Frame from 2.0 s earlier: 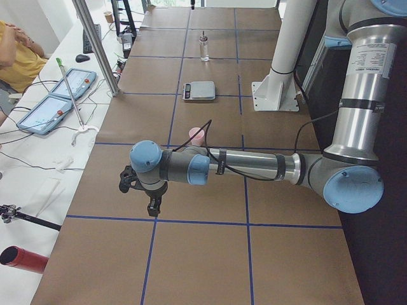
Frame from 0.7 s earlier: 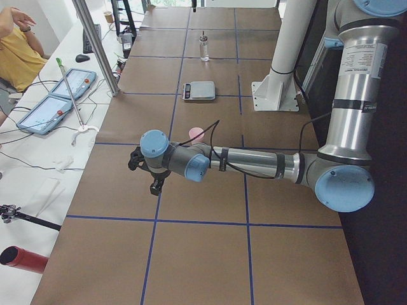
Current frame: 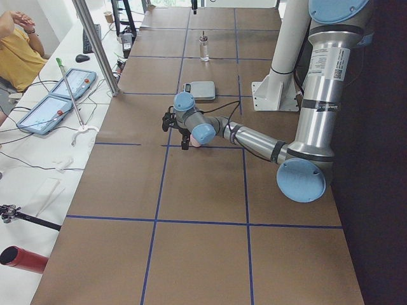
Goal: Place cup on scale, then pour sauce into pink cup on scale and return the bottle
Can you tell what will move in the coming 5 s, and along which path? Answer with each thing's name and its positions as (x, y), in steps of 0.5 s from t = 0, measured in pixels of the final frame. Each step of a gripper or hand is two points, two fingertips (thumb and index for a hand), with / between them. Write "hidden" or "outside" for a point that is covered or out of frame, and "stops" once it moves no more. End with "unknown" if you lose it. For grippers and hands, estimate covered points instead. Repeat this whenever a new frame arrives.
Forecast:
pink cup: (196, 137) (196, 137) (196, 134) (196, 129) (197, 120) (199, 91) (200, 87) (201, 84) stops
hand (person's right) on the left: (23, 18)/(31, 23) (27, 17)/(36, 19) (29, 19)/(37, 20) (30, 24)/(36, 25) (27, 25)/(30, 25) (5, 15)/(2, 9) (26, 25)/(26, 22) (47, 35)/(50, 36) (61, 41)/(66, 44) stops
hand (person's left) on the right: (18, 17)/(13, 13) (20, 16)/(13, 12) (22, 20)/(16, 15) (25, 26)/(20, 22) (27, 31)/(24, 29) (24, 31)/(24, 38) outside outside outside outside outside
robot's left gripper: (186, 149)/(189, 133) (191, 146)/(194, 131) (193, 148)/(195, 135) (194, 147)/(195, 142) (198, 126)/(198, 125) (202, 94)/(201, 93) (200, 85)/(200, 85) stops

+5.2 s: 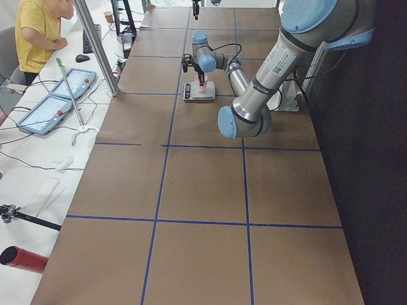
robot's left gripper: (202, 86)/(202, 83) (199, 78)/(198, 73) (190, 80)/(189, 73) (183, 85)/(182, 75) (180, 88)/(180, 79) (175, 100)/(176, 90) stops
robot's right gripper: (197, 20)/(196, 16) (198, 23)/(196, 20) (207, 31)/(204, 28) (215, 39)/(211, 36) (217, 47)/(214, 42) (211, 48)/(210, 42) (206, 48)/(206, 41) (206, 49)/(206, 42) (206, 52)/(206, 45) stops

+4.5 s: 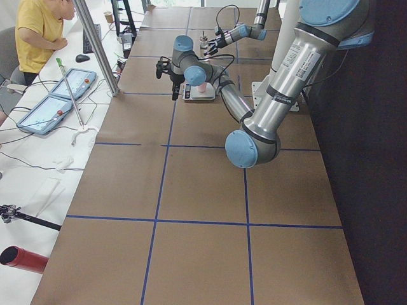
clear glass sauce bottle: (204, 48) (204, 48) (204, 48) (204, 48) (203, 48) (202, 46) (201, 45) (199, 46) (197, 49) (195, 52) (196, 54)
hand (person's right) on the left: (63, 40)/(67, 43) (63, 40)/(67, 43) (63, 40)/(67, 43) (62, 40)/(67, 43) (62, 40)/(67, 43) (62, 40)/(67, 43) (59, 40)/(64, 42) (55, 39)/(60, 42) stops
robot's left gripper: (174, 100)/(176, 90) (175, 100)/(176, 90) (175, 99)/(176, 90) (176, 98)/(177, 89) (176, 98)/(177, 88) (176, 98)/(177, 88) (176, 98)/(177, 88) (175, 98)/(176, 89) (171, 102)/(174, 92) (165, 112)/(170, 102) (162, 117)/(168, 106)
robot's right gripper: (205, 54)/(204, 47) (203, 54)/(203, 47) (203, 54)/(203, 48) (203, 55)/(203, 49) (202, 55)/(202, 49) (200, 53)/(200, 48) (198, 52)/(198, 45) (197, 56)/(196, 48) (196, 59)/(194, 51) stops

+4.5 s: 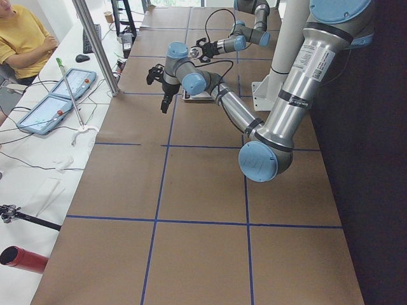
robot's left gripper: (165, 112)/(170, 102) (161, 118)/(168, 106) (159, 120)/(166, 108) stops
robot's right gripper: (195, 58)/(192, 48) (195, 59)/(192, 50) (195, 60)/(192, 51) (195, 60)/(192, 52) (194, 58)/(191, 51) (193, 56)/(190, 49) (192, 54)/(190, 47) (192, 51)/(190, 44) (195, 53)/(193, 44) (198, 60)/(198, 50) (200, 61)/(200, 53)

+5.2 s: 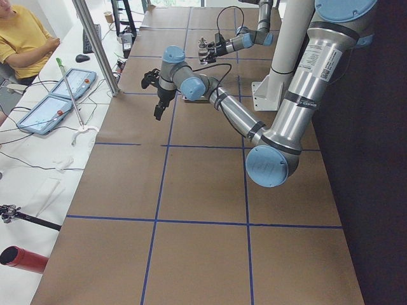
robot's right gripper: (201, 60)/(200, 53) (200, 55)/(201, 50) (197, 52)/(199, 48) (196, 54)/(197, 49) (196, 55)/(198, 50) (197, 55)/(198, 50) (197, 56)/(198, 51) (197, 57)/(198, 51) (198, 58)/(200, 50) (200, 55)/(202, 48) (207, 54)/(208, 46)

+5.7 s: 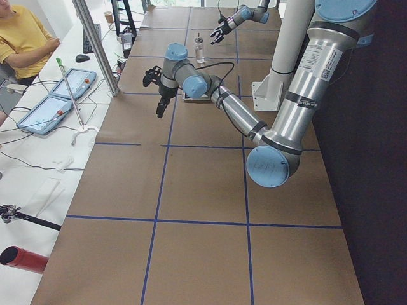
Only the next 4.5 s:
reacher stick with green handle: (72, 100) (72, 100) (72, 100) (72, 100) (72, 100) (72, 100) (72, 100) (70, 101) (64, 102) (58, 103)
hand (person's right) on the left: (55, 39)/(60, 41) (54, 39)/(59, 42) (53, 39)/(58, 43) (52, 39)/(57, 43) (51, 41)/(56, 46) (53, 47)/(58, 55) (55, 54)/(61, 65) (54, 58)/(59, 70) (49, 59)/(53, 69) (43, 60)/(47, 68)
robot's left gripper: (160, 117)/(167, 105) (160, 120)/(167, 107) (153, 133)/(162, 120) (125, 188)/(137, 170) (142, 222)/(149, 199) (151, 212)/(158, 189) (159, 215)/(166, 193) (163, 210)/(170, 189) (163, 204)/(170, 183) (164, 205)/(171, 184)
robot's right gripper: (212, 44)/(212, 37) (200, 31)/(199, 24) (188, 11)/(186, 4) (191, 1)/outside (197, 3)/outside (198, 4)/outside (199, 5)/(197, 0) stops

